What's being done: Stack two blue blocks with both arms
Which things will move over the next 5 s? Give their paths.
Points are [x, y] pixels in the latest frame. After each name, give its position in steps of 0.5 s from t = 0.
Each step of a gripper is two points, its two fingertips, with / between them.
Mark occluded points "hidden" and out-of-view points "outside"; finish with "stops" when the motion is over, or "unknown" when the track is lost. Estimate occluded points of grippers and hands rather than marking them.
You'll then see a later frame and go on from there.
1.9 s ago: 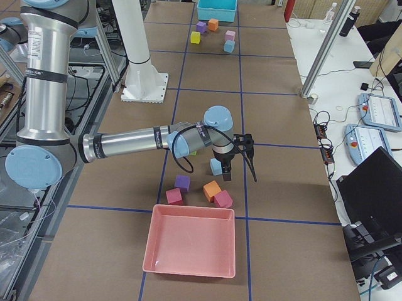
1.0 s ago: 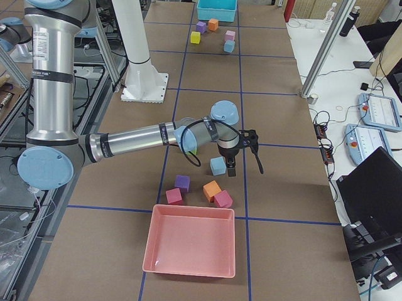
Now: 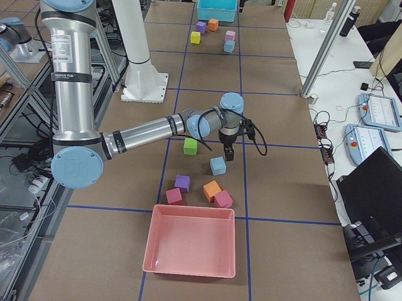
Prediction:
light blue block: [218, 166] [218, 166] [218, 166] [218, 166] [218, 166] [218, 166] [218, 166] [218, 166] [219, 160] [223, 143] [223, 119]
robot's left gripper: [242, 6]/[240, 11] [239, 17]/[237, 23] [237, 27]/[235, 33] [235, 34]/[234, 40] [235, 35]/[233, 40] [234, 35]/[233, 41] [234, 36]/[232, 42] [234, 36]/[232, 42] [233, 36]/[232, 42] [231, 40]/[229, 46] [230, 42]/[228, 48]
robot's right gripper: [224, 144]/[227, 160] [222, 149]/[226, 164] [223, 151]/[227, 166] [223, 152]/[227, 166] [222, 151]/[226, 166] [220, 153]/[224, 168] [219, 158]/[223, 172] [219, 160]/[223, 171] [221, 157]/[224, 166] [225, 139]/[227, 147] [227, 111]/[228, 119]

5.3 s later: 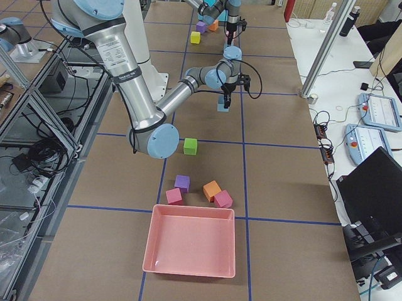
light blue block: [223, 105] [219, 92] [217, 85] [218, 88] stops
light blue block: [229, 46] [230, 46] [231, 46] [232, 46] hidden hidden hidden hidden [223, 74] [221, 77] [220, 79]
robot's left gripper: [230, 44]/[228, 48] [230, 42]/[229, 46] [232, 41]/[232, 45] [233, 41]/[234, 45] [234, 42]/[235, 46] [233, 48]/[234, 52] [231, 57]/[232, 61] [227, 65]/[228, 69] [223, 71]/[223, 76] [221, 74]/[221, 79] [219, 74]/[219, 80]
robot's right gripper: [226, 100]/[226, 107] [220, 85]/[219, 92] [221, 81]/[220, 87] [221, 84]/[220, 91] [221, 82]/[220, 90] [230, 79]/[229, 90] [238, 84]/[238, 96] [242, 87]/[243, 99] stops

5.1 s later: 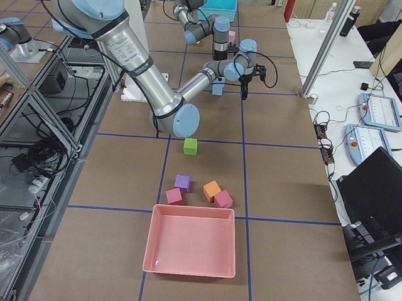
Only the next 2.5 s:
robot's left gripper: [219, 74]/[219, 80] [223, 67]/[223, 75] [236, 45]/[235, 51] [247, 17]/[244, 23] [246, 1]/[244, 7] outside/[236, 3]
robot's right gripper: [243, 87]/[244, 99] [246, 85]/[247, 97] [247, 94]/[249, 108] [242, 110]/[243, 126] [235, 141]/[237, 158] [226, 159]/[225, 178]

